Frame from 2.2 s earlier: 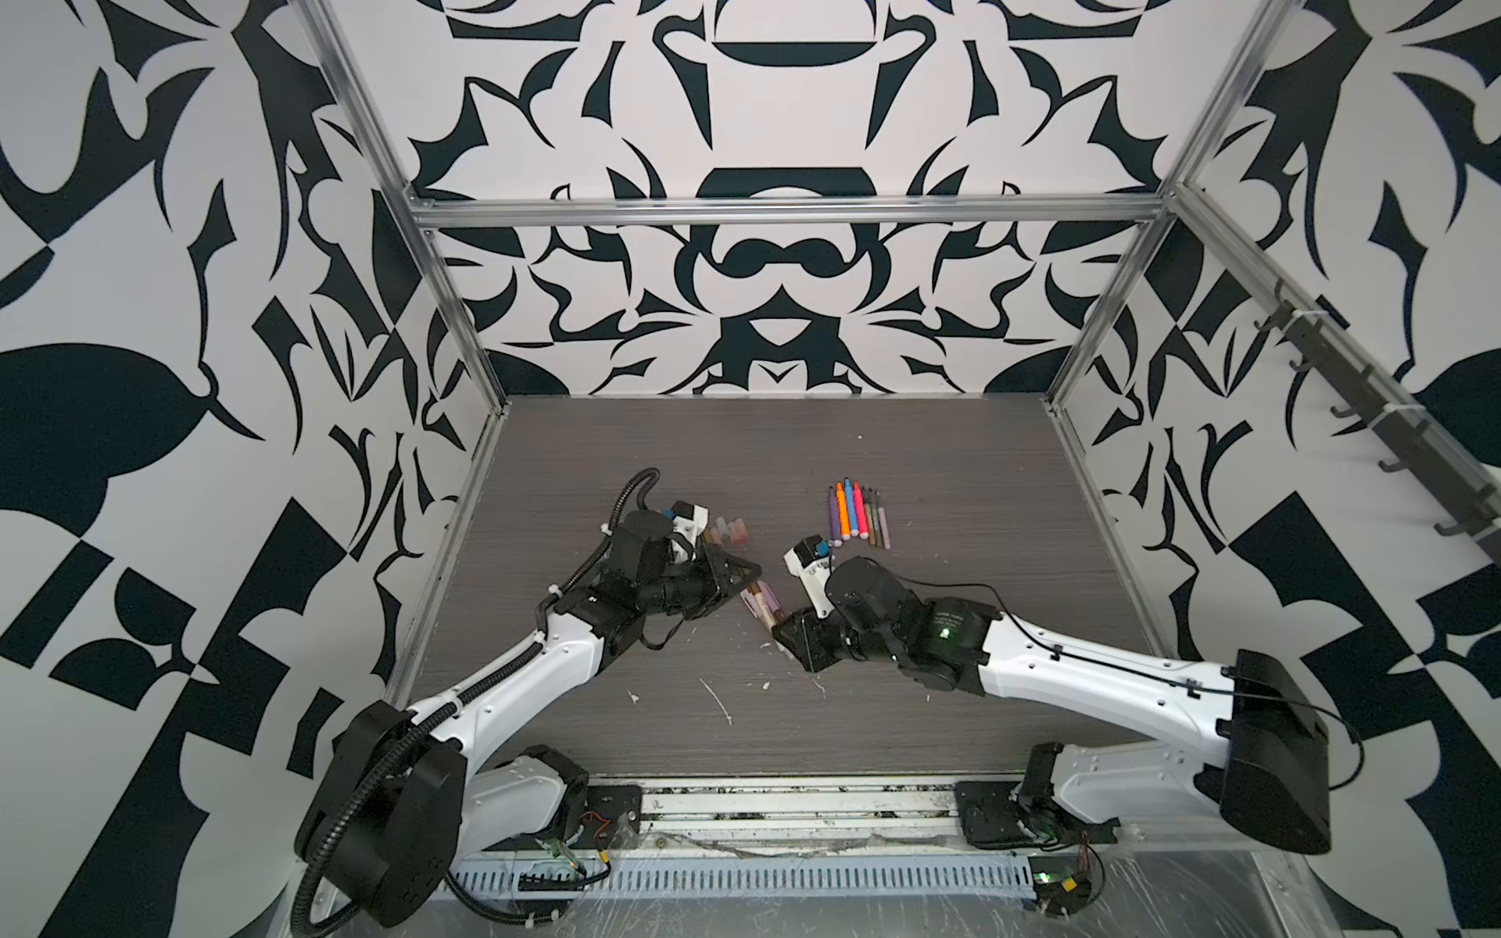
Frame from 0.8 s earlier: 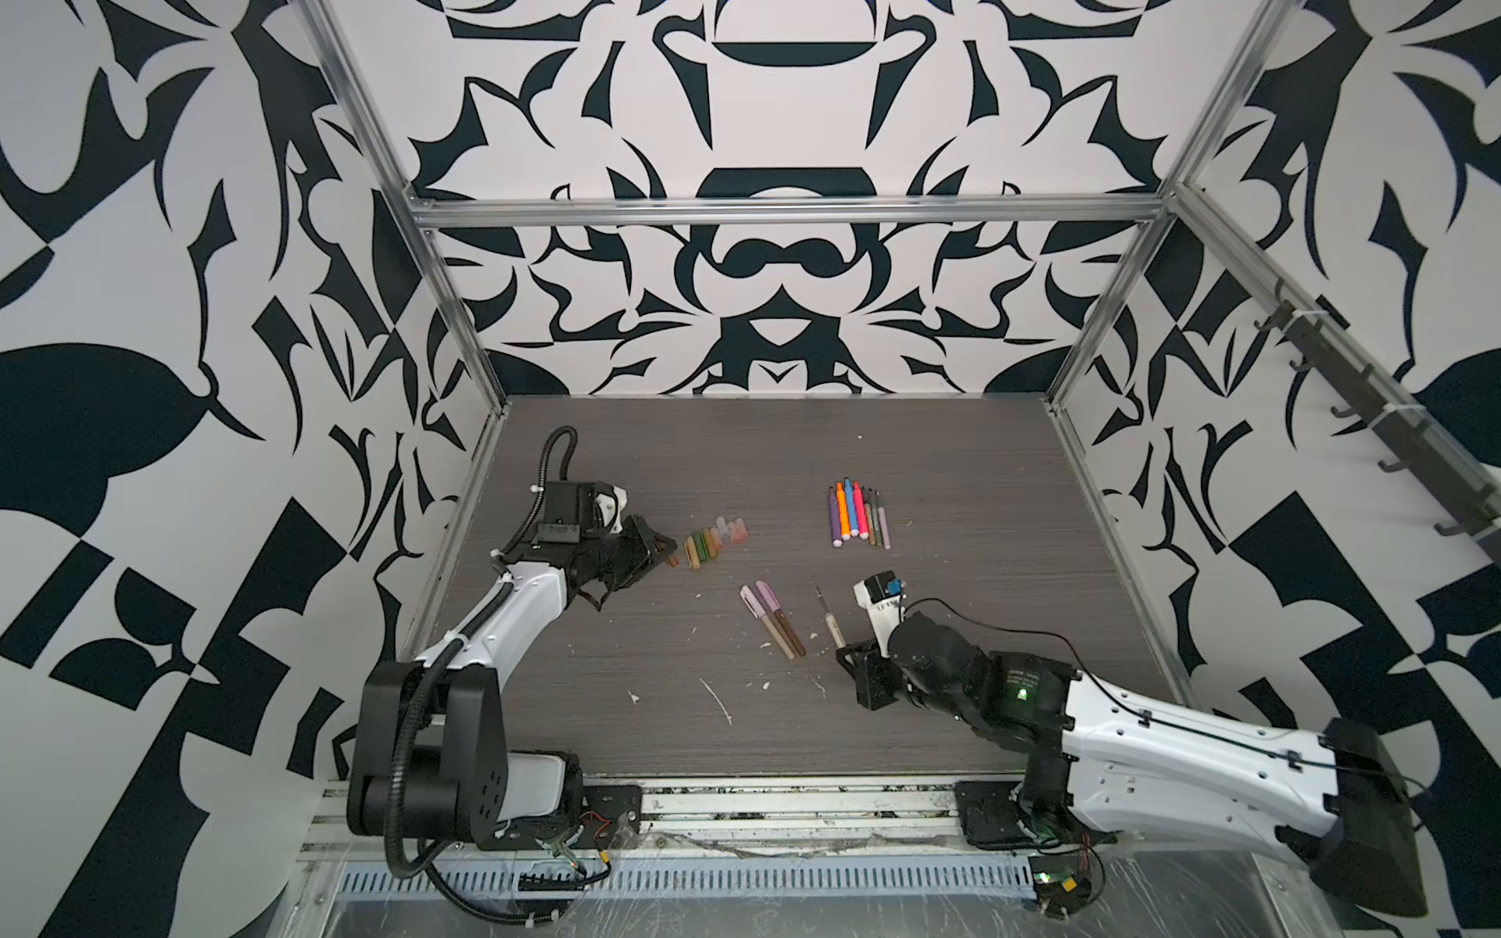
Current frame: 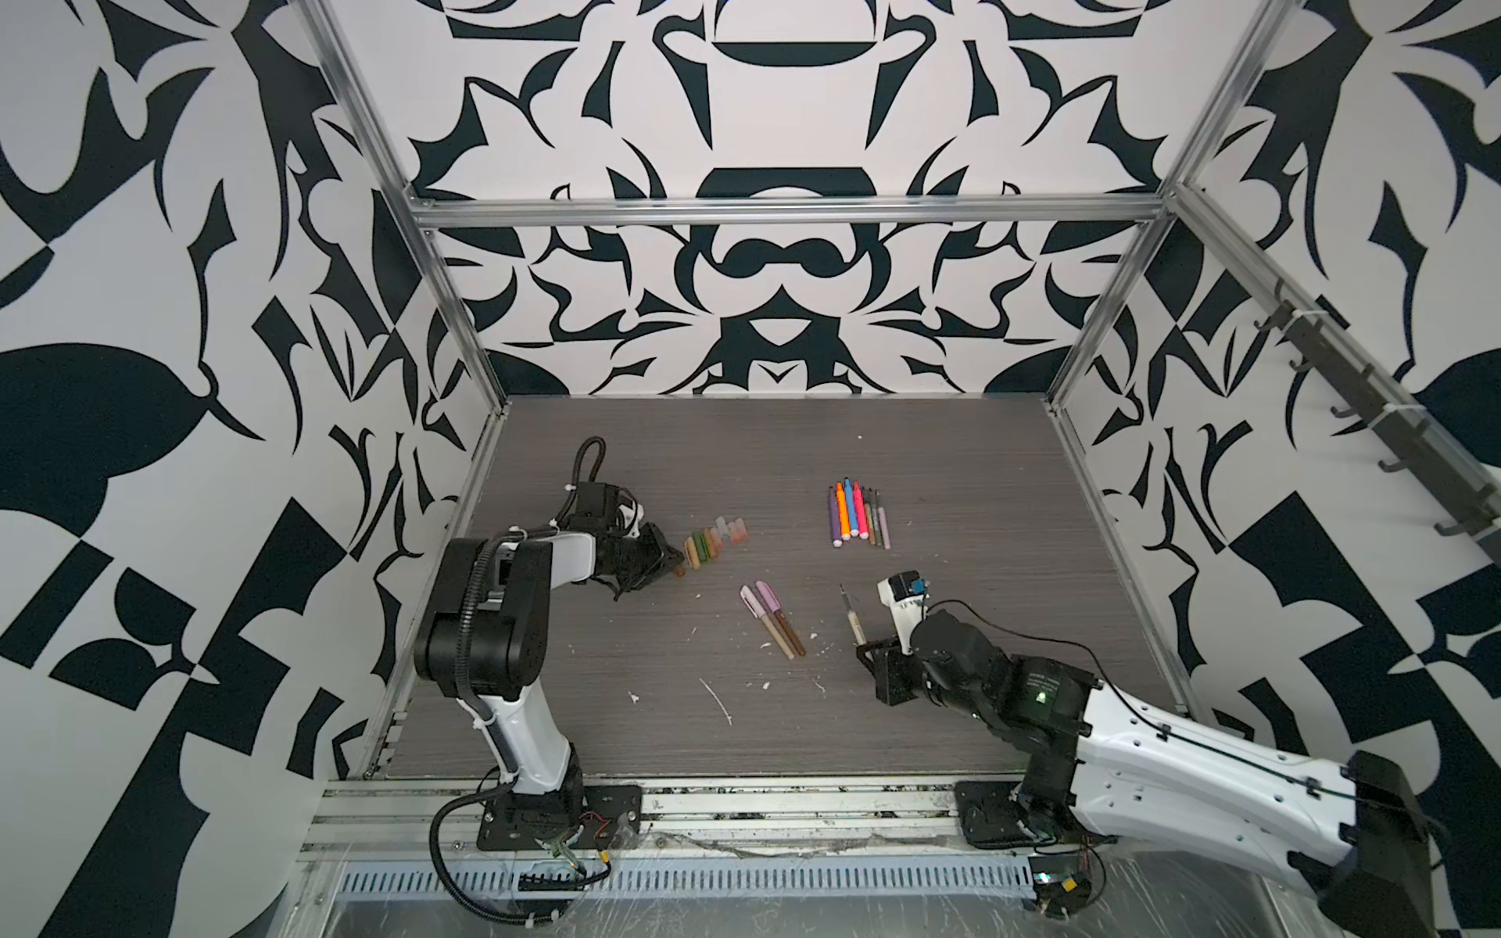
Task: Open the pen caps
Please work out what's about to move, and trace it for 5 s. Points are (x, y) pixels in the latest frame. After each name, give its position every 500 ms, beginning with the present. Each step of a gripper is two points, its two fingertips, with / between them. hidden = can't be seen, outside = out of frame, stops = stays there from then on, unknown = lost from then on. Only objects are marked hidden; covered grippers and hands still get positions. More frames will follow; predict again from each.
beige pen: (856, 624) (861, 624) (915, 565) (898, 525) (896, 523) (894, 521) (890, 521) (889, 521) hidden hidden hidden
robot's left gripper: (678, 562)/(682, 558) (677, 562)/(687, 552) (678, 553)/(688, 543) (654, 549)/(668, 542) (649, 565)/(664, 559) stops
robot's right gripper: (859, 652)/(862, 651) (865, 650)/(869, 649) (912, 588)/(916, 590) (898, 542)/(901, 544) (896, 534)/(899, 535) (889, 529)/(898, 533) (886, 526)/(898, 532) (887, 526)/(900, 532) (794, 602)/(802, 600) (789, 653)/(797, 649) (781, 651)/(788, 648)

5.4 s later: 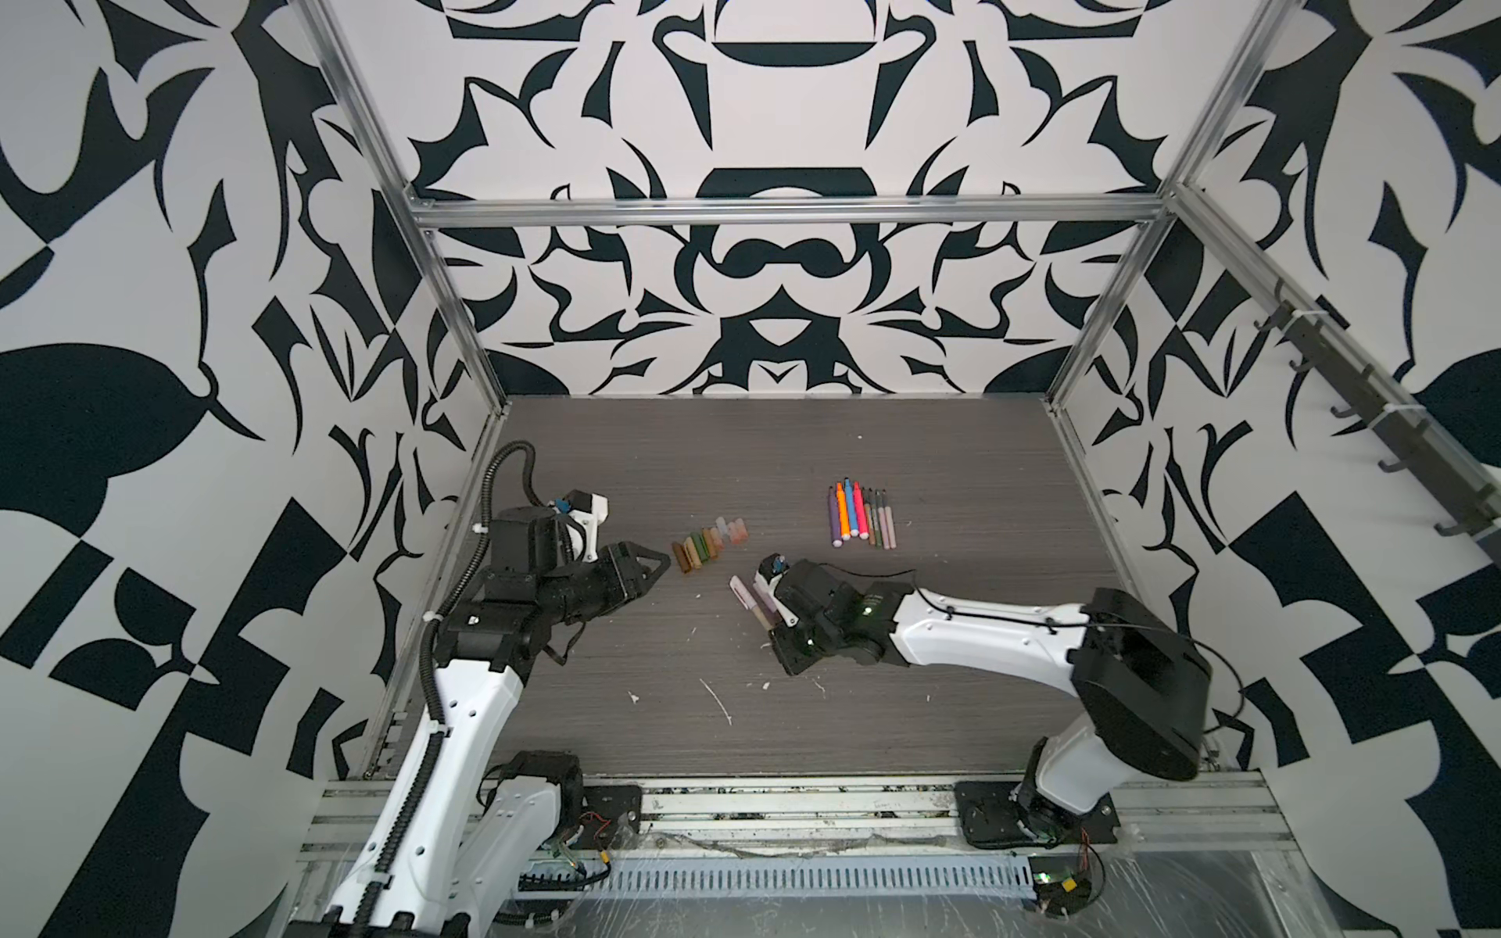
tan pen: (762, 619) (773, 602) (778, 599) (774, 608) (770, 612) (769, 612) (793, 628) (814, 641) stops
pale pink pen cap: (741, 591) (753, 568) (762, 565) (755, 577) (750, 582) (750, 580) (727, 557) (704, 545) (697, 549) (686, 552) (672, 562)
robot's left gripper: (653, 573)/(672, 563) (729, 595)/(746, 581) (743, 578)/(758, 565) (746, 574)/(758, 564) (755, 569)/(759, 565) (755, 568)/(759, 565) (746, 559)/(750, 555) (704, 533)/(708, 528) (702, 534)/(706, 530) (671, 558)/(675, 554) (659, 565)/(663, 561)
robot's right gripper: (776, 642)/(779, 639) (787, 629)/(791, 627) (791, 629)/(795, 627) (782, 638)/(785, 636) (776, 638)/(790, 631) (770, 636)/(780, 632) (771, 632)/(775, 630) (819, 669)/(823, 668) stops

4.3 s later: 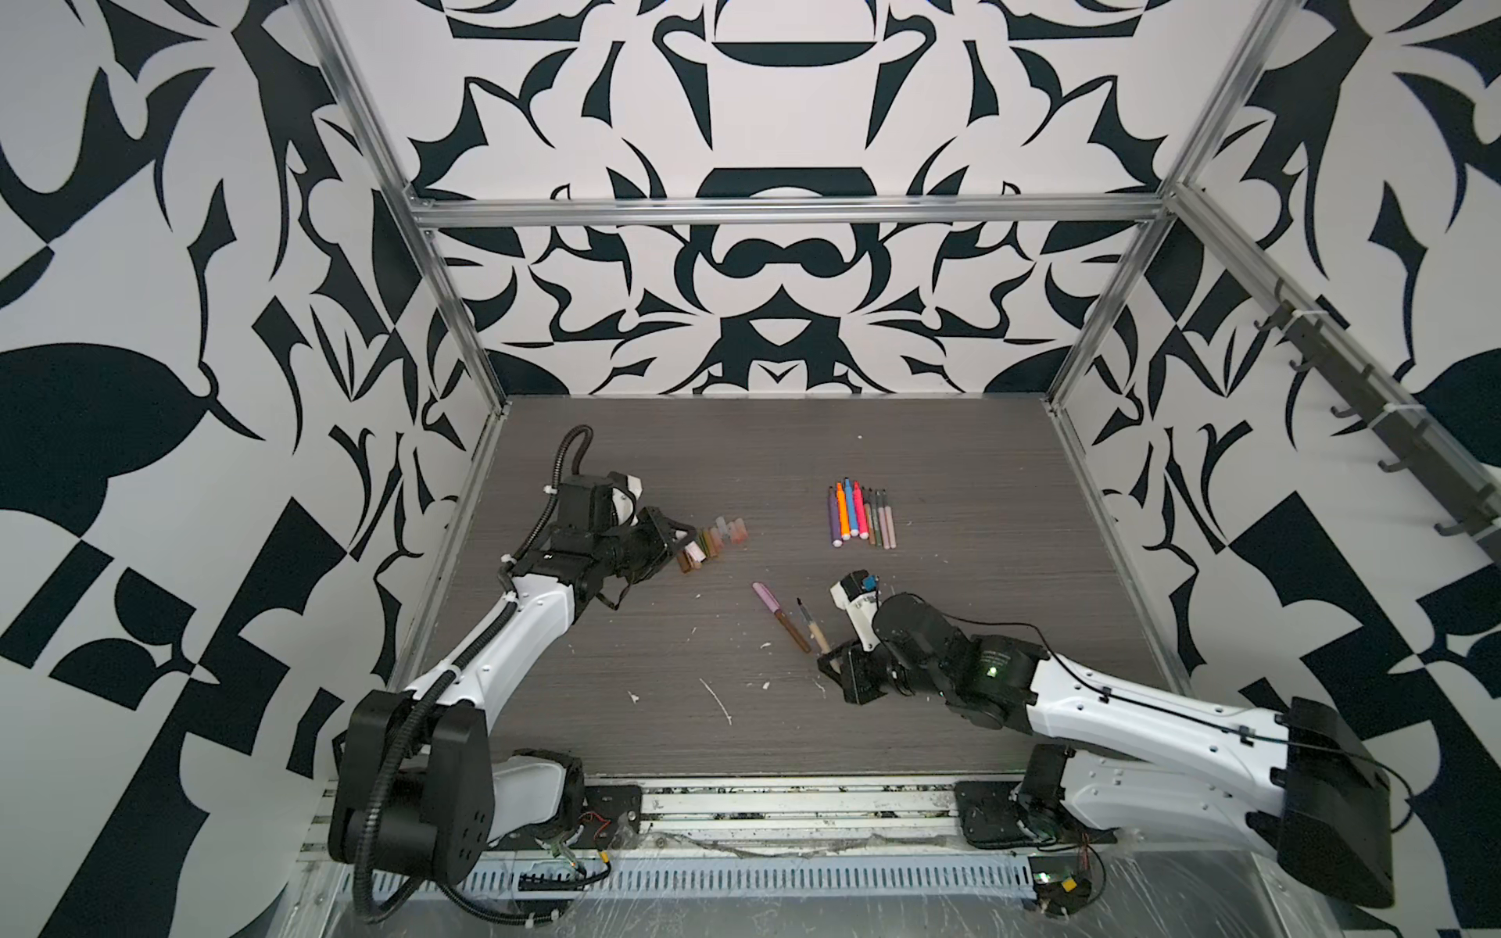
tan pen: (816, 635) (817, 637) (818, 638) (838, 615) (886, 558) (923, 528) (914, 517) (904, 517) stops
pale pink pen cap: (692, 549) (678, 558) stops
robot's left gripper: (689, 537)/(692, 533) (660, 570)/(665, 566) (661, 559)/(668, 554) (663, 554)/(675, 544) (652, 550)/(664, 539) (623, 532)/(641, 525) (623, 563)/(643, 556) stops
robot's right gripper: (820, 665)/(824, 663) (820, 665)/(824, 663) (821, 666)/(825, 665) (823, 668)/(827, 667) (882, 582)/(887, 582) (911, 553)/(914, 555) (908, 534)/(911, 536) (902, 530)/(905, 532) stops

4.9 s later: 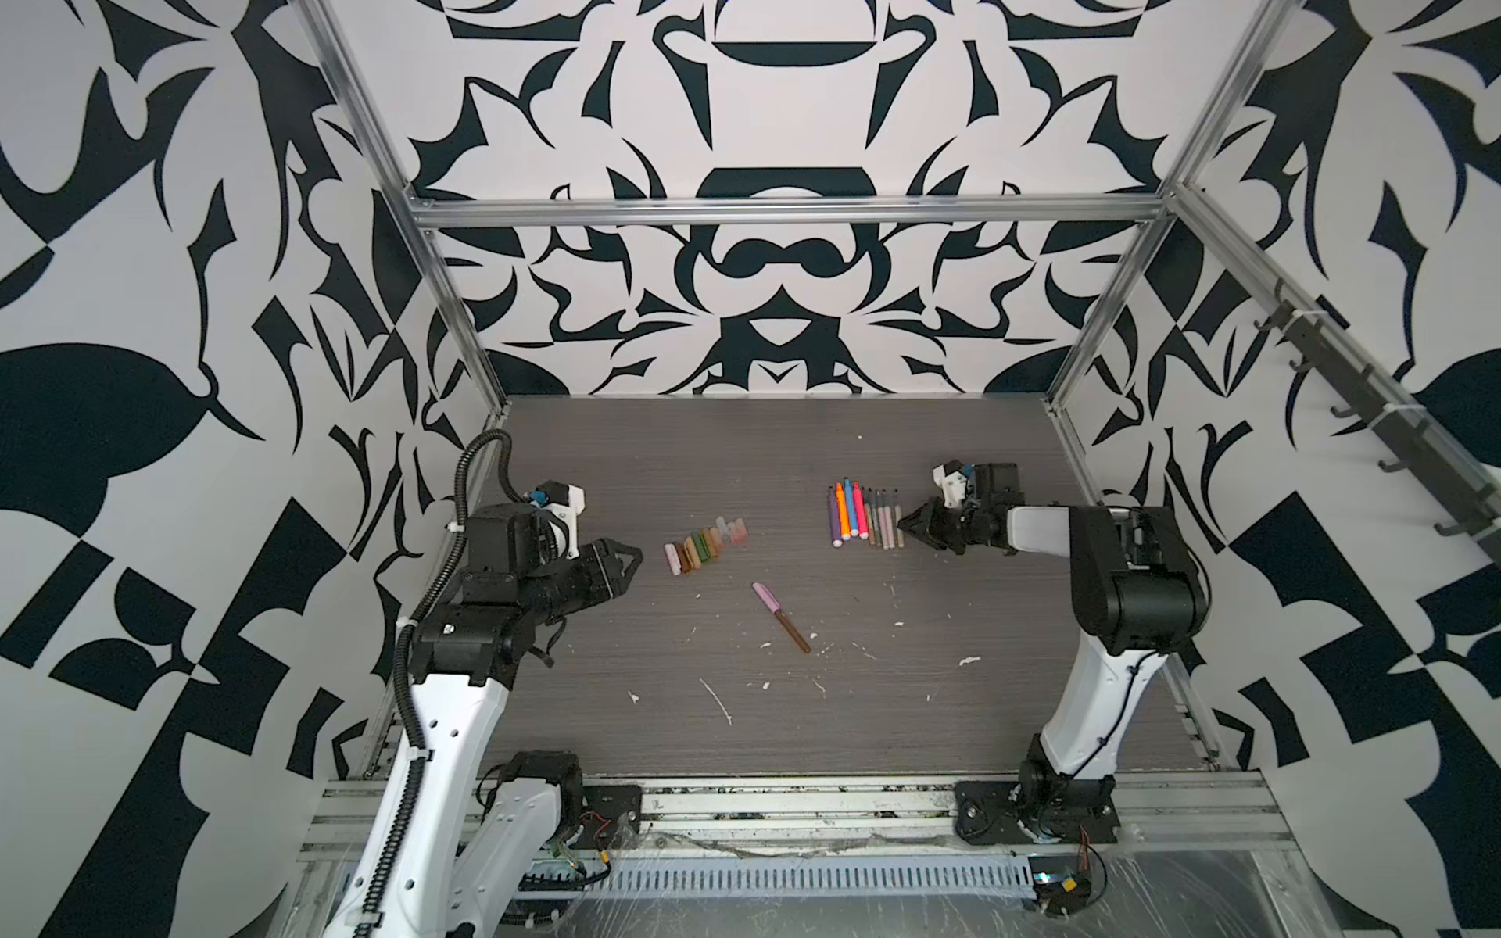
robot's right gripper: (898, 526)/(901, 528) (895, 525)/(899, 527) (890, 523)/(899, 528) (887, 521)/(898, 528) (885, 520)/(896, 527) (882, 514)/(898, 525) (886, 513)/(903, 524) (901, 535)/(917, 544) (808, 633)/(823, 624) (796, 653)/(812, 642) (791, 654)/(806, 643)

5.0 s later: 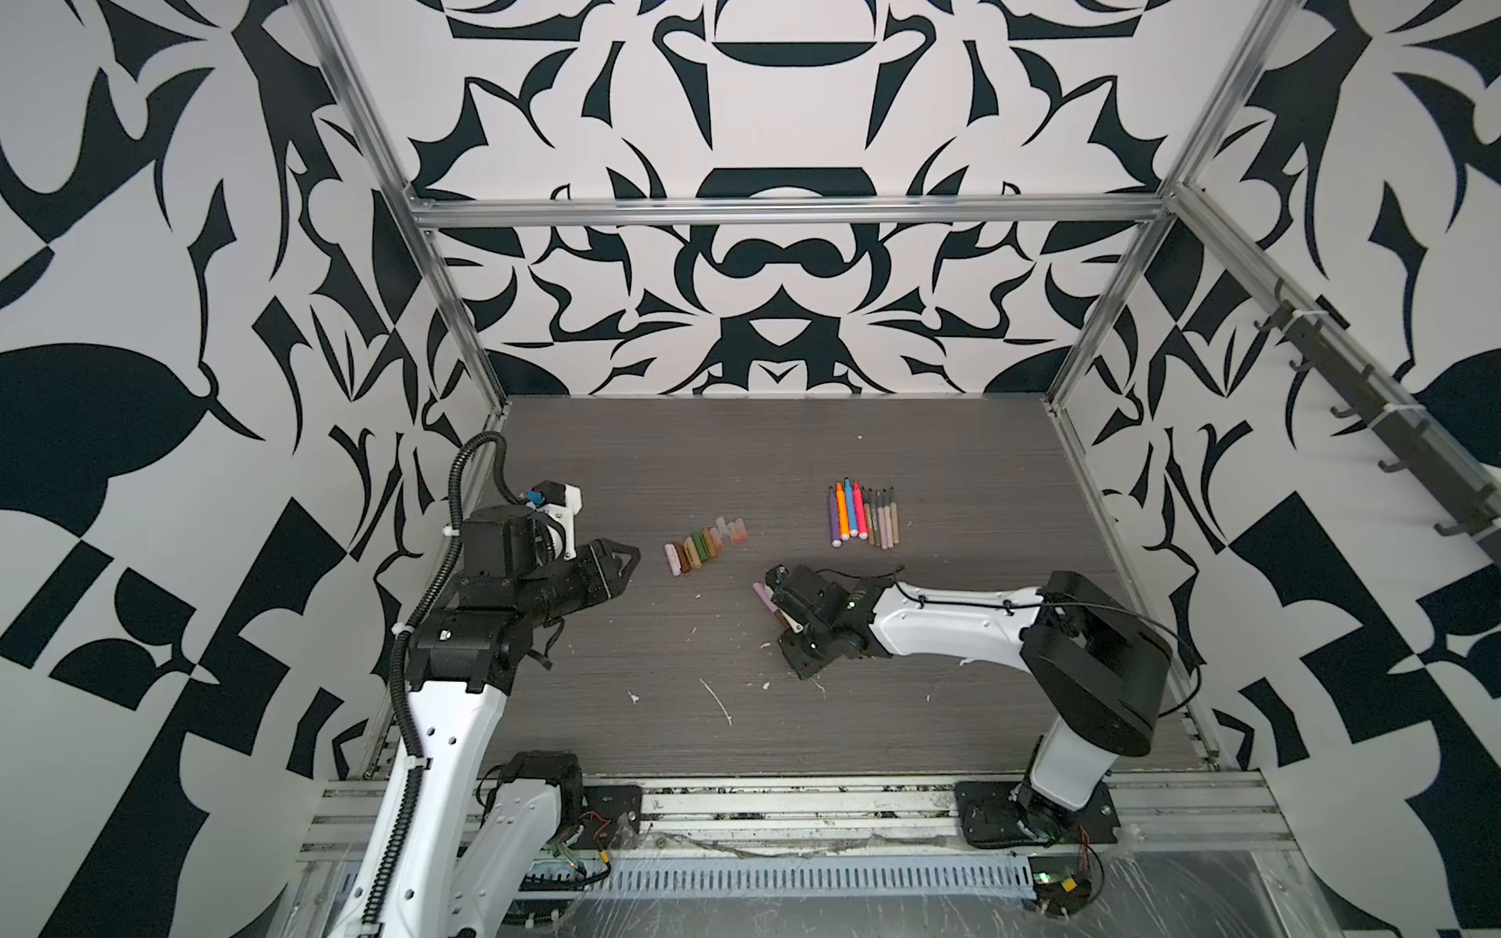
robot's left gripper: (620, 560)/(638, 554) (622, 560)/(639, 554) (667, 572)/(683, 563) (743, 588)/(759, 579) (759, 578)/(774, 569) (762, 577)/(776, 568) (773, 575)/(778, 572) stops

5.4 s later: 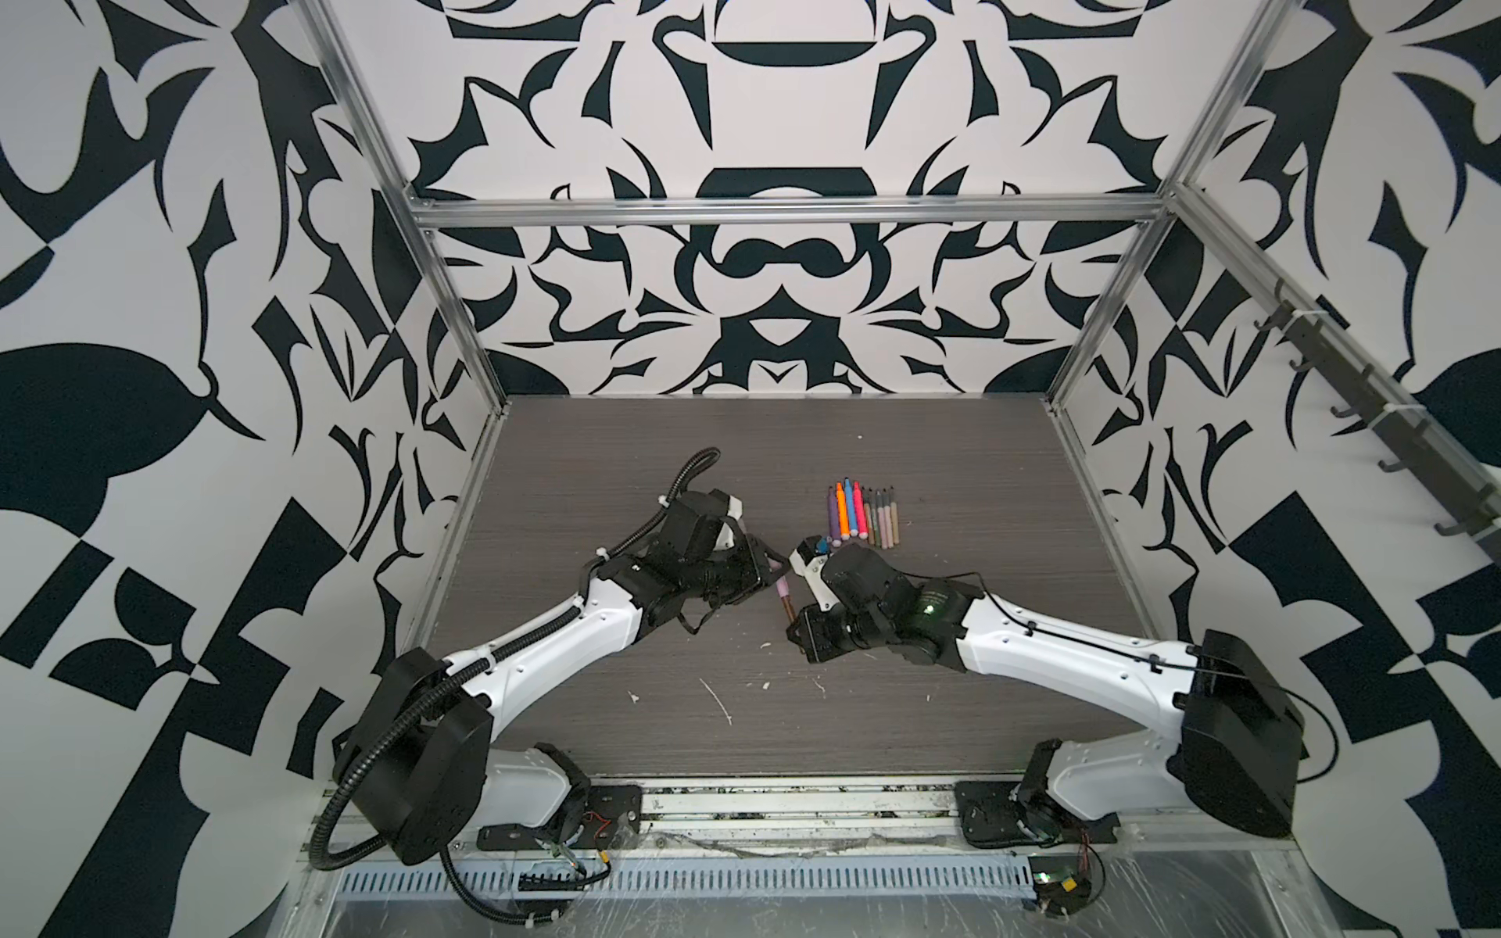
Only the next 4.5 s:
brown pen: (790, 612) (789, 610) (787, 608) (801, 623) (846, 621) (885, 624) (898, 632) stops
lilac pink pen cap: (781, 579) (776, 574) (770, 568) (723, 536) (672, 540) (660, 570) stops
robot's left gripper: (776, 575)/(791, 567) (780, 581)/(795, 572) (784, 579)/(789, 577) (664, 467)/(667, 463) (666, 549)/(670, 546) (659, 570)/(664, 567) (653, 576)/(658, 574) (654, 570)/(659, 567) (657, 568)/(666, 563) (654, 568)/(672, 558)
robot's right gripper: (789, 634)/(794, 632) (791, 633)/(795, 632) (791, 634)/(796, 633) (803, 671)/(807, 670) (839, 640)/(844, 638) (891, 655)/(896, 653) stops

